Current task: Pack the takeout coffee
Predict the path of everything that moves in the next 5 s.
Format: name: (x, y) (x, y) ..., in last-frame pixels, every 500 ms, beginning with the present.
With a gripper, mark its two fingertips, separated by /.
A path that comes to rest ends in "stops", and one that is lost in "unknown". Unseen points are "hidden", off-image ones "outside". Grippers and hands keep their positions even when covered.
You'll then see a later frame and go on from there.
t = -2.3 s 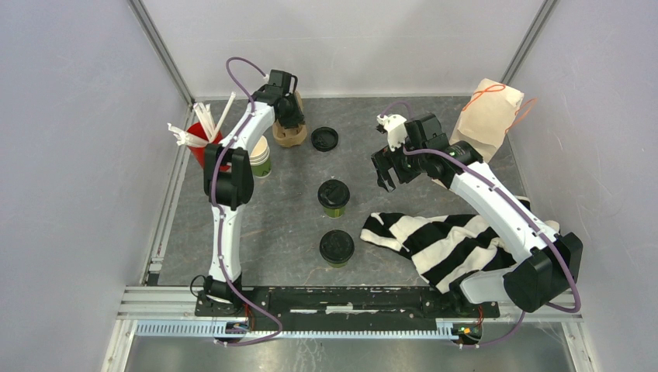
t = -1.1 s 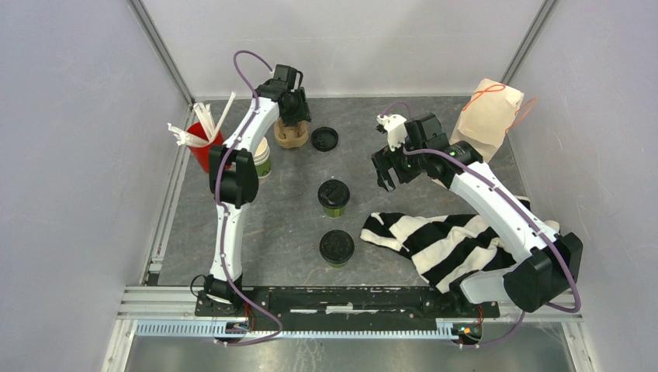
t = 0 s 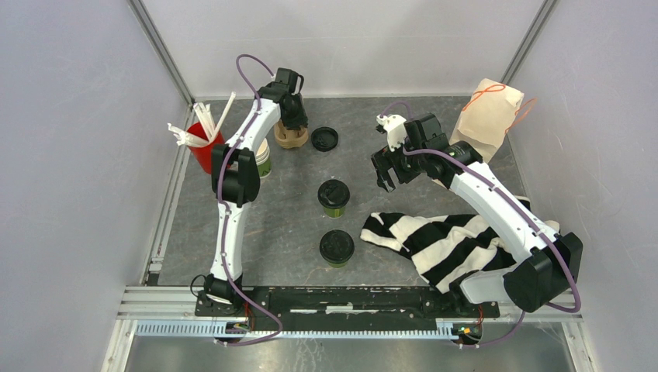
brown pulp cup carrier: (290, 120) (290, 120) (292, 120) (295, 120) (290, 119) (292, 124) (294, 129) (290, 134) (289, 138) (292, 139) (297, 140)
brown pulp cup carrier: (290, 122) (290, 122) (292, 122) (295, 122) (290, 123) (292, 128) (294, 132) (290, 136) (289, 140) (292, 141) (297, 142)
robot's left gripper: (301, 128)/(306, 126) (300, 127)/(304, 126) (302, 128)/(306, 126) (304, 127)/(309, 125) (297, 123)/(301, 122) (297, 120)/(301, 119) (297, 116)/(300, 116) (305, 120)/(305, 120) (278, 122)/(296, 119) (290, 137)/(301, 136) (292, 142)/(308, 144)

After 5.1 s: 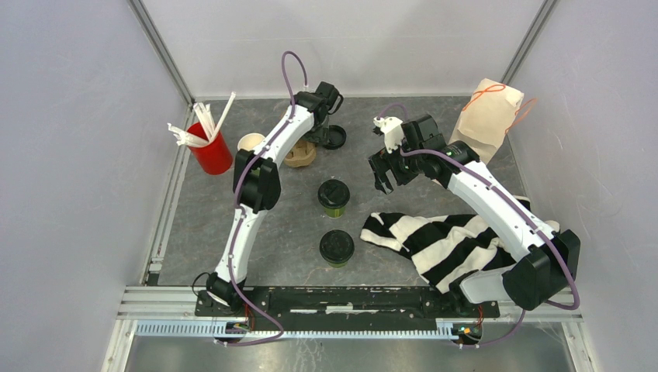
brown pulp cup carrier: (298, 140) (299, 139) (300, 138) (300, 138) (297, 136) (292, 132) (293, 127) (293, 137) (294, 140) stops
brown pulp cup carrier: (298, 142) (299, 141) (300, 140) (300, 140) (297, 139) (292, 134) (293, 129) (293, 139) (294, 142) stops
robot's left gripper: (294, 143)/(314, 145) (289, 127)/(306, 126) (292, 129)/(307, 127) (295, 134)/(304, 133) (292, 133)/(300, 132) (288, 127)/(297, 125) (290, 124)/(298, 122) (287, 136)/(295, 133) (292, 137)/(299, 133) stops
robot's right gripper: (376, 186)/(397, 170) (376, 186)/(397, 170) (376, 186)/(397, 170) (376, 187)/(396, 171) (376, 187)/(396, 171) (376, 187)/(396, 171) (376, 187)/(396, 171) (360, 165)/(381, 152) (325, 156)/(340, 156) (317, 155)/(327, 157) (317, 157)/(323, 159)

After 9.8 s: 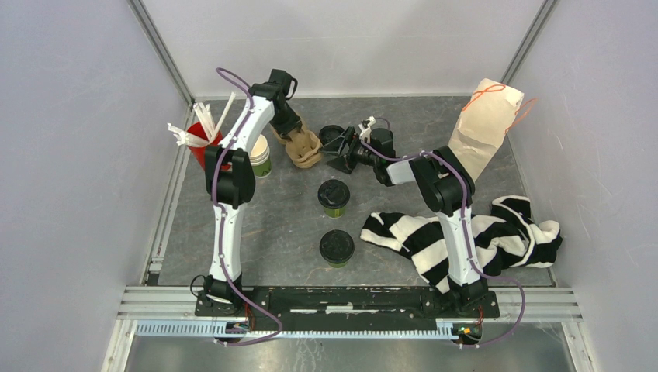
robot's left gripper: (293, 139)/(299, 134) (297, 140)/(321, 132) (289, 150)/(312, 144) (299, 150)/(318, 148) (312, 161)/(322, 161) (319, 161)/(324, 161) stops
robot's right gripper: (319, 151)/(328, 163) (319, 149)/(328, 161) (320, 151)/(329, 160) (322, 152)/(328, 158) (322, 148)/(326, 153) (331, 152)/(335, 159) stops

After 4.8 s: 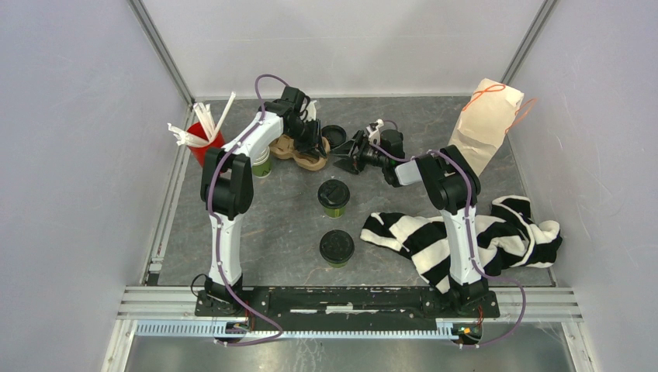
brown pulp cup carrier: (299, 150) (298, 150) (297, 148) (294, 145) (298, 140) (297, 138) (297, 135) (297, 116) (300, 107) (302, 117) (305, 122)
robot's left gripper: (321, 158)/(325, 157) (320, 157)/(324, 156) (320, 156)/(324, 156) (316, 149)/(320, 149) (319, 143)/(322, 143) (319, 139)/(322, 139) (312, 132)/(315, 132) (318, 113)/(321, 113) (322, 115)/(325, 115) (321, 129)/(324, 129) (323, 132)/(326, 132)
robot's right gripper: (329, 154)/(335, 164) (326, 151)/(331, 160) (326, 152)/(332, 161) (321, 149)/(331, 157) (322, 152)/(334, 159) (321, 147)/(334, 154) (320, 148)/(332, 155) (333, 148)/(349, 150) (386, 151)/(410, 140) (432, 145)/(467, 134) (454, 122)/(490, 120)

